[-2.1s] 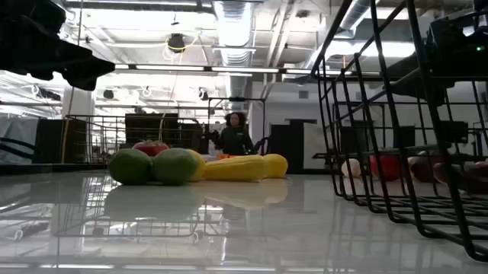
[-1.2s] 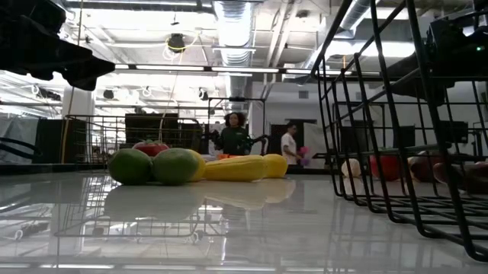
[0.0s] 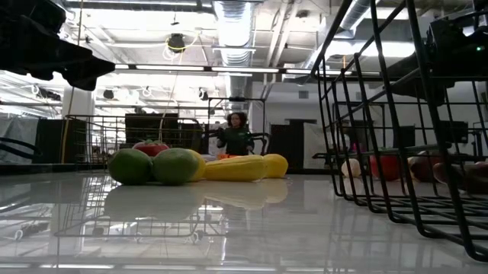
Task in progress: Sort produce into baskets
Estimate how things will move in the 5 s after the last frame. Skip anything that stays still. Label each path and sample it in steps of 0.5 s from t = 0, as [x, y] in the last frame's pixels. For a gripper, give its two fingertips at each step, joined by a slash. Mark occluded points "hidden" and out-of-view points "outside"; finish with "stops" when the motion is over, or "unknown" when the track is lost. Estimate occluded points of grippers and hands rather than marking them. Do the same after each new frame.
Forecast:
yellow corn cob: [232, 168] [232, 168] [232, 168] [232, 168] [232, 168] [232, 168] [232, 168] [232, 168] [232, 168] [231, 168] [229, 146]
robot's left gripper: [112, 69]/[91, 58] [112, 69]/[91, 58] [112, 69]/[91, 58] [112, 68]/[92, 59] [115, 24]/outside [119, 23]/outside [120, 9]/outside [160, 12]/outside [170, 17]/outside [164, 11]/outside [164, 11]/outside
robot's right gripper: [379, 75]/[383, 91] [379, 75]/[383, 91] [379, 75]/[383, 91] [379, 75]/[383, 91] [379, 75]/[383, 91] [378, 70]/[382, 86] [372, 39]/[370, 59] [310, 77]/[314, 90] [244, 111]/[252, 119] [232, 155]/[239, 153] [244, 175]/[250, 172]

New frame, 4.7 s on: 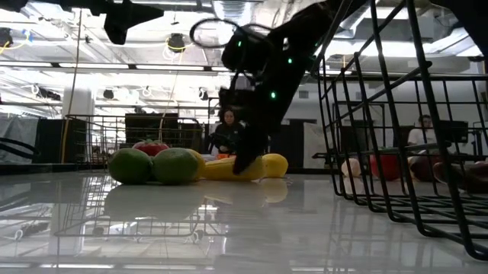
yellow corn cob: [231, 168] [227, 126] [223, 84] [180, 78] [171, 155] stops
light green lime: [175, 167] [179, 167] [183, 168] stops
reddish sweet potato: hidden hidden [213, 169] [213, 169] [213, 169] [213, 169] [213, 169] [213, 169] [217, 166] [208, 132] [196, 91]
robot's left gripper: [164, 13]/outside [162, 7]/outside [155, 8]/outside [150, 10]/outside [150, 17]/[152, 3] [148, 20]/[152, 8] [144, 18]/[144, 3] [144, 18]/[145, 4] [143, 17]/[144, 2] [143, 14]/outside [143, 12]/outside
robot's right gripper: [237, 173]/[244, 170] [247, 163]/[251, 162] [225, 86]/[233, 88] [181, 82]/[190, 85] [169, 92]/[181, 95] [206, 106]/[213, 111] [210, 137]/[220, 138] [207, 153]/[218, 153] [206, 170]/[216, 168] [232, 145]/[235, 144] [206, 96]/[212, 96]

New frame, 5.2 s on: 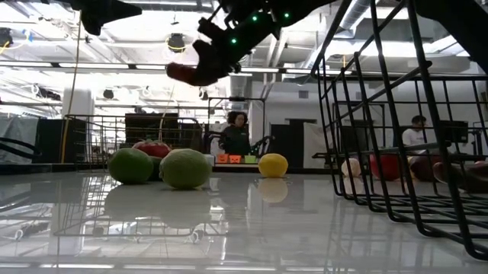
yellow lemon: [273, 166] [273, 166] [273, 166] [281, 166] [289, 159] [305, 119] [349, 67] [369, 104] [389, 140] [406, 169] [405, 169]
robot's left gripper: [143, 11]/outside [143, 9]/outside [143, 10]/outside [143, 7]/outside [143, 7]/outside [143, 7]/outside [143, 8]/outside [143, 8]/outside [144, 8]/outside [146, 12]/outside [154, 13]/outside
robot's right gripper: [191, 78]/[199, 79] [211, 100]/[221, 103] [267, 152]/[268, 149] [277, 168]/[272, 163] [286, 166]/[280, 160] [309, 117]/[301, 119] [359, 39]/[341, 57] [395, 5]/[360, 42] [338, 38]/[329, 46] [406, 102]/[405, 100] [403, 127]/[411, 122]

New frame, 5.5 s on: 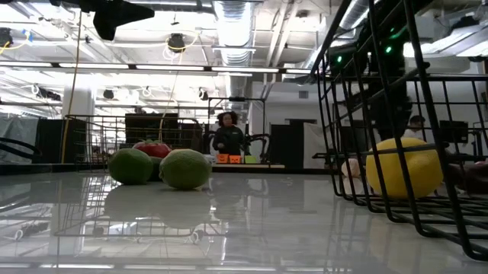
bright red fruit: hidden [364, 165] [358, 162] [357, 163] [358, 164] [360, 164] [357, 129] [352, 71] [348, 13] [413, 3] hidden
robot's right gripper: [390, 157]/[398, 145] [382, 174]/[388, 163] [372, 158]/[380, 151] [358, 158]/[369, 149] [347, 153]/[356, 144] [356, 176]/[363, 163] [352, 166]/[360, 156] [304, 109]/[315, 117] outside/[327, 41] outside/[415, 36] [461, 31]/[436, 83]

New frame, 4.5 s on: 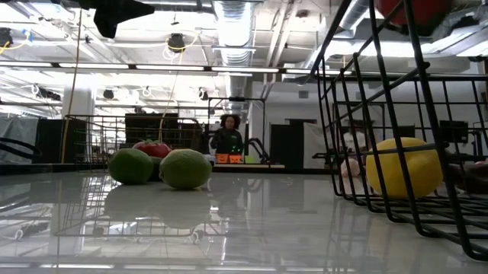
yellow lemon: [404, 169] [411, 169] [384, 167] [387, 168] [400, 169] [409, 170] stops
dark red fruit: [433, 165] [433, 165] [433, 165] [433, 165] [433, 165] hidden hidden hidden hidden hidden [418, 145]
black wire basket: [416, 133] [415, 133] [408, 123] [409, 124] [415, 129] [418, 132] stops
robot's left gripper: [155, 9]/outside [155, 10]/outside [155, 10]/outside [155, 10]/outside [155, 10]/outside [155, 10]/outside [152, 21]/[149, 3] [153, 14]/outside stops
robot's right gripper: outside/[415, 36] [461, 31]/[436, 83] [420, 51]/[407, 92] [344, 87]/[352, 91] [359, 125]/[354, 128] [334, 120]/[345, 116] [335, 141]/[352, 134] [405, 143]/[415, 133] [428, 161]/[436, 149] [436, 171]/[443, 160] [424, 156]/[432, 150]

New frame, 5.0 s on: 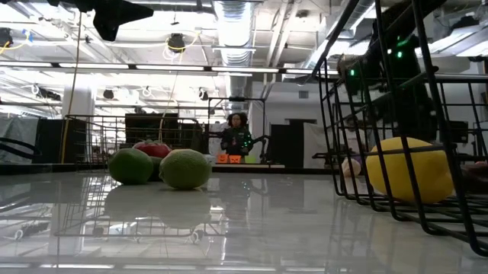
dark red fruit: [418, 145] [387, 59] [469, 52] [483, 133] [486, 166] stops
robot's left gripper: [153, 13]/outside [153, 14]/outside [155, 4]/outside stops
robot's right gripper: [424, 156]/[432, 150] [389, 32]/[384, 69] outside [477, 33]/[465, 64] [439, 99]/[444, 96] [470, 129]/[454, 126] outside/[470, 142] outside/[465, 153] outside/[458, 161] [469, 178]/[435, 167] [446, 174]/[425, 167]

